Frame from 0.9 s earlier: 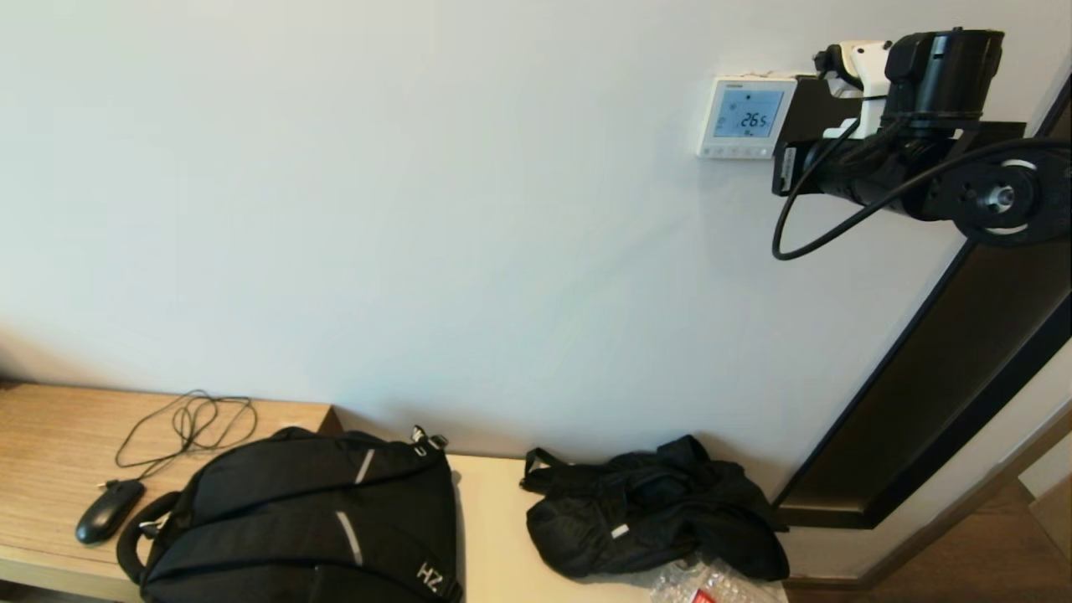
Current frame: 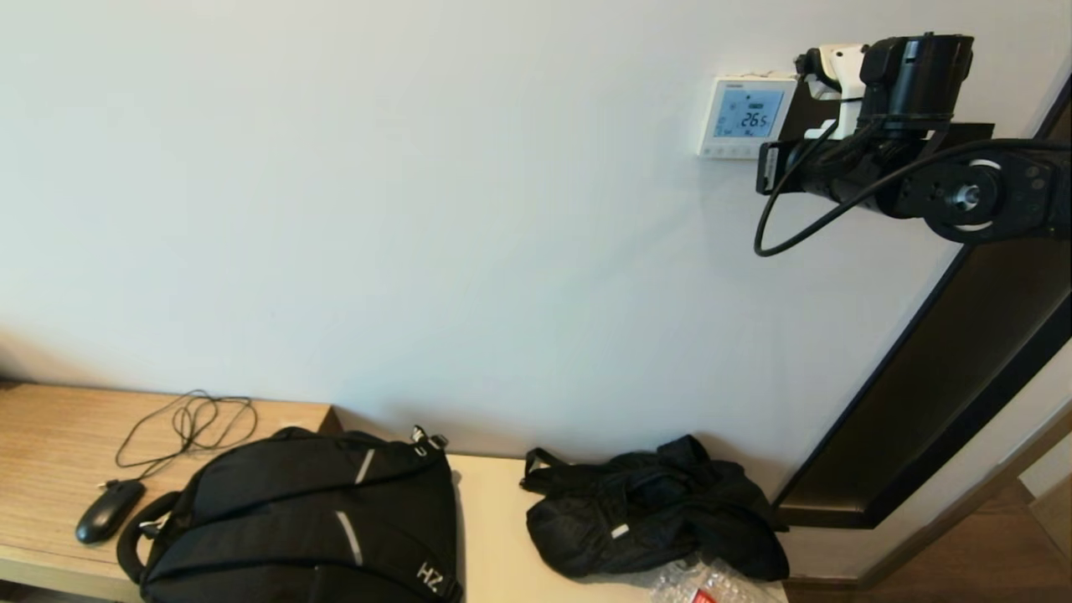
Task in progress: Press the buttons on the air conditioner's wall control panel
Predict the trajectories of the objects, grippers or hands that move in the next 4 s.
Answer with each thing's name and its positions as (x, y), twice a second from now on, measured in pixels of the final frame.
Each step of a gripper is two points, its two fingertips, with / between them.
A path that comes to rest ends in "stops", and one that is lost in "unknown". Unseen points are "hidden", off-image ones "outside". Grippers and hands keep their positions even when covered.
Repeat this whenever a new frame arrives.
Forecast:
robot's right gripper: (761, 153)/(764, 152) (753, 155)/(755, 154) (755, 153)/(758, 152) (812, 147)/(815, 147) (988, 232)/(992, 232) outside outside outside outside

